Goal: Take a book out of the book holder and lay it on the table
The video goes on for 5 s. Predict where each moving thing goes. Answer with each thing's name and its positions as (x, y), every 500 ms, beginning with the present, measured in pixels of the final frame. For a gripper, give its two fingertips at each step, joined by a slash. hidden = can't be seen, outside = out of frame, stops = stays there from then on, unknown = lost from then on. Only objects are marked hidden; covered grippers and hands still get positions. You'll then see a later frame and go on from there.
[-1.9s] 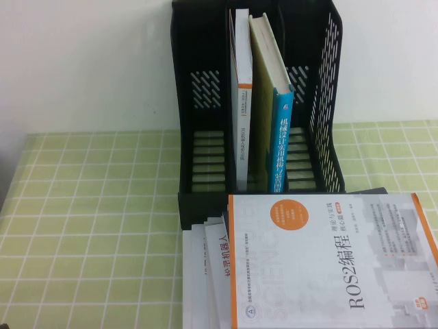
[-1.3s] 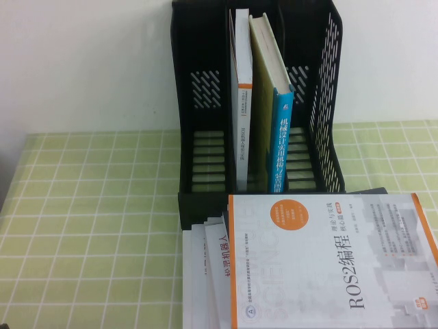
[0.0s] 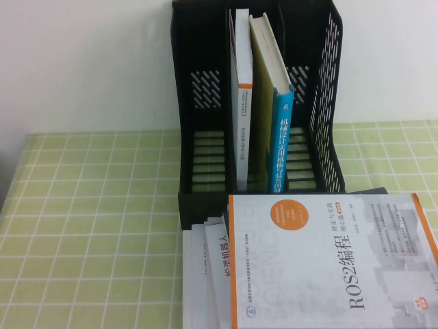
yellow book with blue spine: (272, 106) (272, 106) (272, 106) (272, 106) (272, 106) (272, 106) (263, 103) (257, 102) stops
robot's left gripper: outside outside outside outside (119, 102)/(119, 102) (246, 81)/(246, 81) (265, 77)/(265, 77) (264, 83)/(264, 83) (273, 69)/(273, 69) (253, 44)/(253, 44) (238, 54)/(238, 54)
robot's right gripper: outside outside outside outside (437, 104)/(437, 104) (287, 143)/(304, 134) (267, 149)/(286, 136) (248, 136)/(266, 123) (256, 109)/(276, 95) (288, 141)/(309, 126) (248, 147)/(267, 133)

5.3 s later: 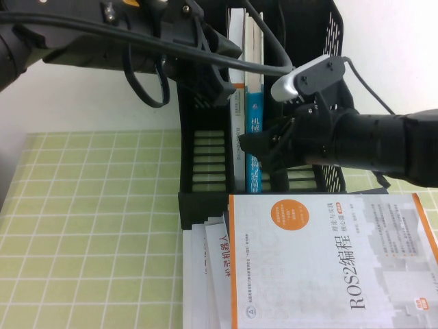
yellow book with blue spine: (255, 104) (272, 105) (280, 93) (294, 89) (320, 102) (346, 115) (346, 193) (345, 222) (338, 234) stops
thin white book with orange trim: (237, 99) (241, 99) (240, 99) (242, 100) (250, 100) (257, 101) (269, 102) stops
robot's left gripper: (238, 53)/(238, 53) (238, 53)/(238, 53) (238, 54)/(238, 54) (236, 49)/(236, 49) (200, 48)/(200, 48) (143, 80)/(143, 80) (173, 169)/(173, 169) (187, 164)/(187, 164) (187, 166)/(188, 166) (125, 172)/(125, 172) (22, 295)/(22, 295)
robot's right gripper: (242, 142)/(262, 131) (262, 137)/(284, 125) (261, 125)/(279, 116) outside (280, 67)/(290, 49) (359, 112)/(360, 87) (329, 203)/(330, 180) (317, 266)/(322, 241) (261, 292)/(276, 246) (403, 184)/(403, 182) (436, 249)/(436, 249)

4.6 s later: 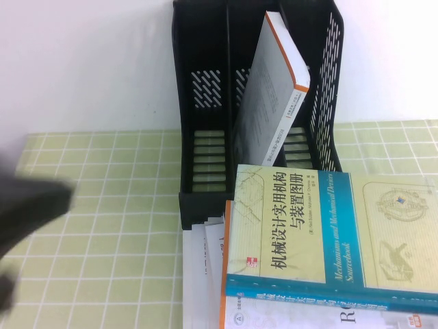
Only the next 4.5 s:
robot's left gripper: (79, 194)/(79, 194) (40, 313)/(40, 313) (49, 317)/(49, 317) (49, 319)/(49, 319) (15, 306)/(15, 306) (22, 319)/(23, 319) stops
robot's right gripper: outside (420, 257)/(420, 257) outside outside outside outside outside outside outside outside

